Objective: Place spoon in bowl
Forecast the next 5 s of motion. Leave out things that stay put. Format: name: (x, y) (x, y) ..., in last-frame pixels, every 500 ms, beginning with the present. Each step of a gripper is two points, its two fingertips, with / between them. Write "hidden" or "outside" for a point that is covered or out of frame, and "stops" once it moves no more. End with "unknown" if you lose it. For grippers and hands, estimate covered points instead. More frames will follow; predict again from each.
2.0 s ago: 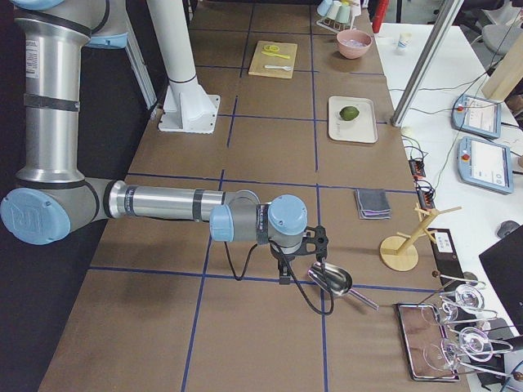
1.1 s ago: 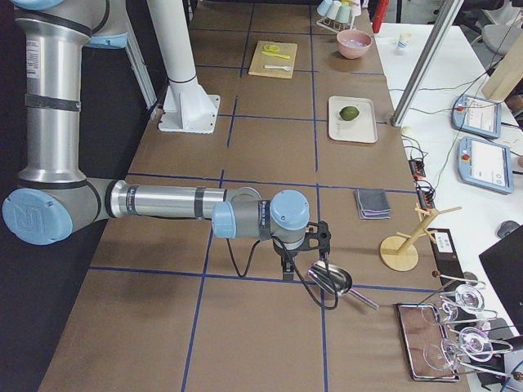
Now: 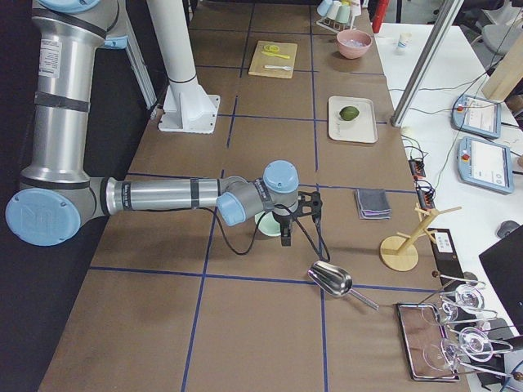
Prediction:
light green bowl: (273, 221) (273, 221) (273, 221) (273, 221) (278, 203) (291, 152) (292, 117) (278, 107) stops
robot's right gripper: (285, 215)/(285, 239) (276, 215)/(275, 237) (275, 226)/(274, 245) (276, 234)/(276, 236) (280, 208)/(280, 209) (297, 158)/(297, 159) (287, 120)/(287, 121) (273, 114)/(273, 115) stops

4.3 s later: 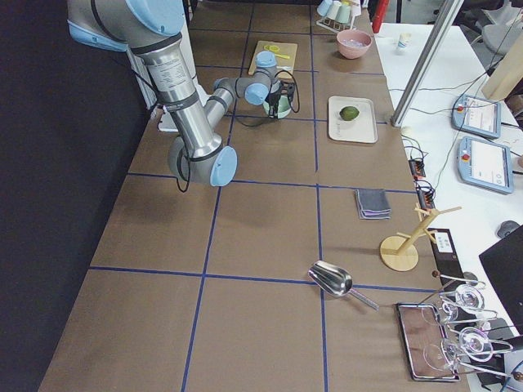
robot's left gripper: outside outside outside outside outside (287, 15)/(287, 22) (283, 45)/(282, 53) (281, 59)/(281, 68) (279, 62)/(279, 70) stops
robot's right gripper: (276, 116)/(276, 117) (274, 116)/(274, 117) (274, 112)/(273, 118) (275, 102)/(273, 117) (282, 99)/(279, 114) (289, 115)/(290, 130) (298, 146)/(302, 164) (296, 164)/(301, 184) stops

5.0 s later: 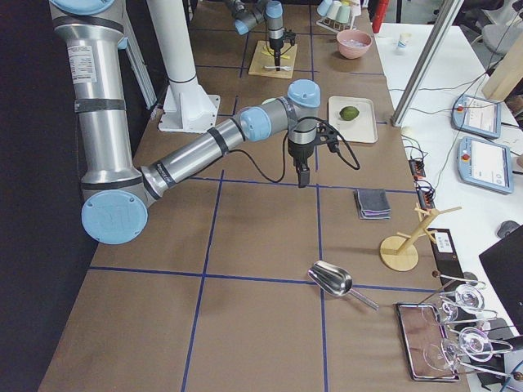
white plastic spoon: (279, 68) (279, 68) (273, 63) (270, 67) (270, 82) (270, 95) (269, 105) stops
robot's left gripper: (278, 64)/(278, 71) (277, 68)/(277, 69) (270, 62)/(270, 64) (270, 65)/(270, 66) (269, 86)/(269, 87) (268, 96)/(268, 98) (267, 97)/(267, 101) (265, 93)/(266, 103) (276, 62)/(274, 71) (293, 28)/(289, 36) (301, 3)/(297, 11)
robot's right gripper: (297, 166)/(302, 186) (297, 166)/(302, 186) (297, 166)/(302, 186) (297, 167)/(302, 187) (296, 168)/(301, 189) (296, 168)/(301, 189) (296, 168)/(301, 189) (296, 169)/(301, 189) (295, 174)/(299, 196) (287, 209)/(292, 235) (275, 238)/(279, 267)

